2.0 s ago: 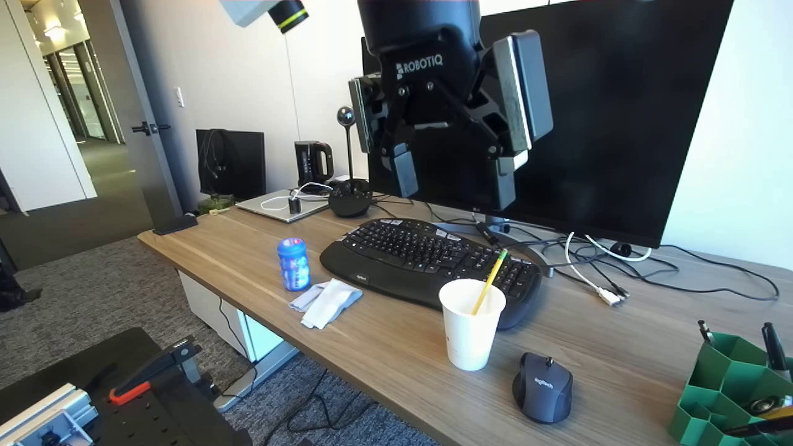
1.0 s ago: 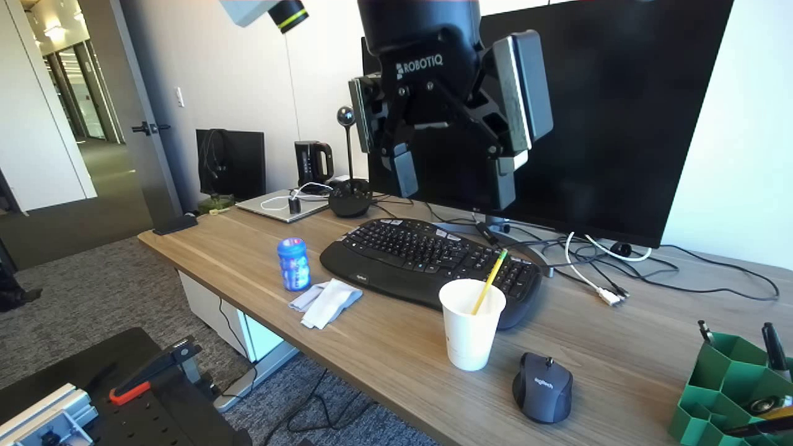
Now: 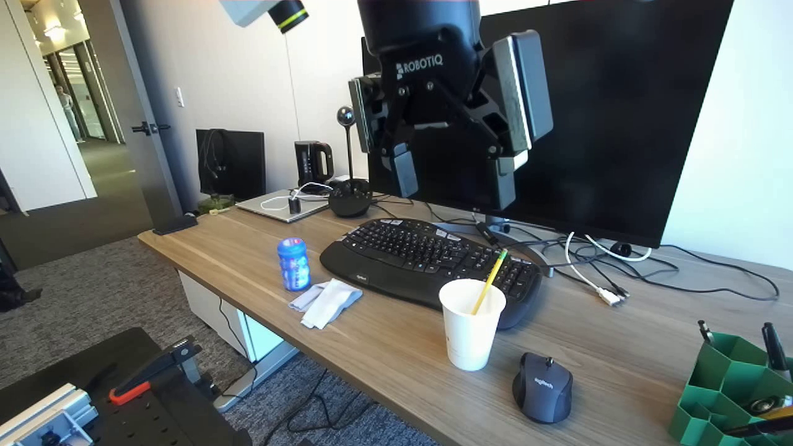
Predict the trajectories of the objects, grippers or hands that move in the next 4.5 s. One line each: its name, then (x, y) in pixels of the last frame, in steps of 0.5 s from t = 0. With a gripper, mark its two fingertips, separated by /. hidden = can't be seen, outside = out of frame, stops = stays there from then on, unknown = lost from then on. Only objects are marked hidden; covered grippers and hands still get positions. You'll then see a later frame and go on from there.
gripper: (502, 204)/(413, 196) (502, 204)/(413, 196) (502, 204)/(413, 196) (502, 205)/(413, 196) (484, 225)/(401, 205) (491, 231)/(406, 211) (491, 234)/(406, 213) (481, 235)/(399, 216) (456, 244)/(381, 227) (427, 268)/(355, 248)

